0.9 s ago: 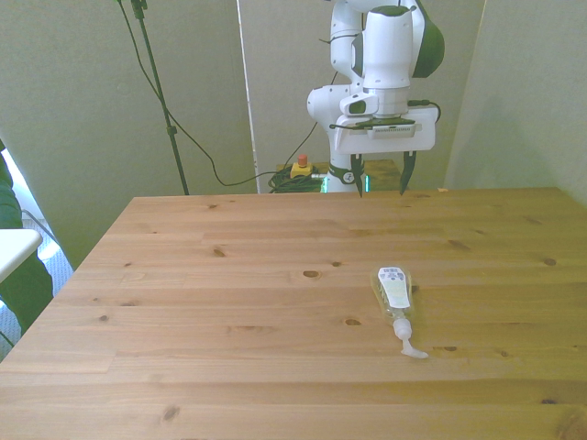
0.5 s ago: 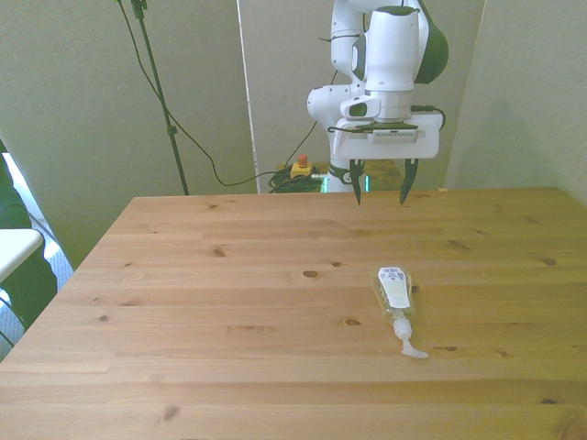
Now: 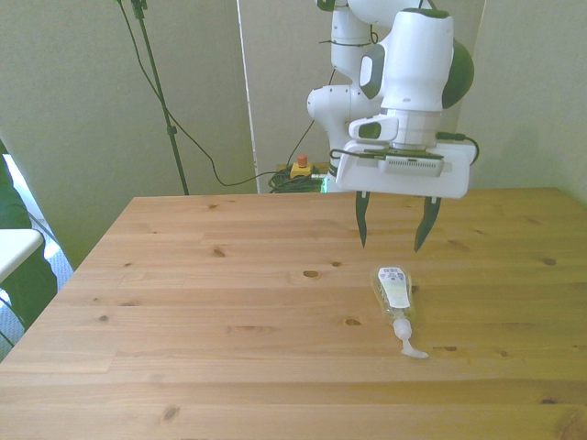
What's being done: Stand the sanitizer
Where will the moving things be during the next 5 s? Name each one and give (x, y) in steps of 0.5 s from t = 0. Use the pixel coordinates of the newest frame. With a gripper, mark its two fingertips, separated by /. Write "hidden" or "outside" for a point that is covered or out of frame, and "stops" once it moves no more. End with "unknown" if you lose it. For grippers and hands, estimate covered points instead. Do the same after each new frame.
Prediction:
clear sanitizer pump bottle: (396, 303) (396, 303) (396, 303) (395, 303) (394, 303) (398, 303) (403, 298) (394, 294) (376, 292) (359, 292) (352, 293)
robot gripper: (364, 247)/(415, 252) (369, 307)/(425, 314) (372, 341)/(428, 348) (373, 348)/(422, 355) (378, 349)/(412, 353) (391, 347)/(408, 348) (396, 319)/(409, 320) (383, 289)/(396, 291) (363, 268)/(375, 272) (346, 251)/(356, 257) (341, 249)/(350, 256)

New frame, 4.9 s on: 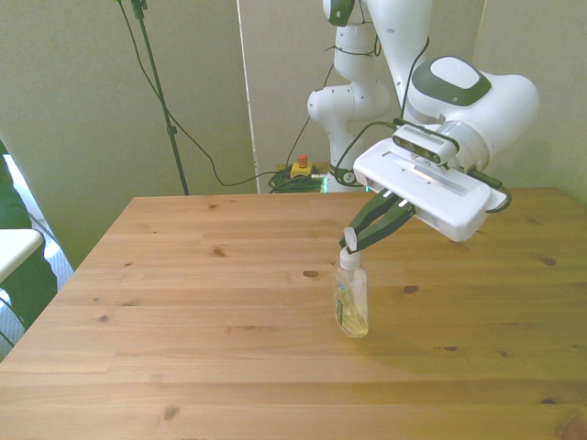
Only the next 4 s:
clear sanitizer pump bottle: (351, 291) (353, 303) stops
robot gripper: (340, 246)/(349, 253) (343, 262)/(352, 269) (344, 263)/(357, 274) (342, 263)/(362, 281) (338, 261)/(377, 292) (346, 251)/(395, 283) (361, 240)/(413, 263) (371, 228)/(425, 242) (374, 223)/(425, 227)

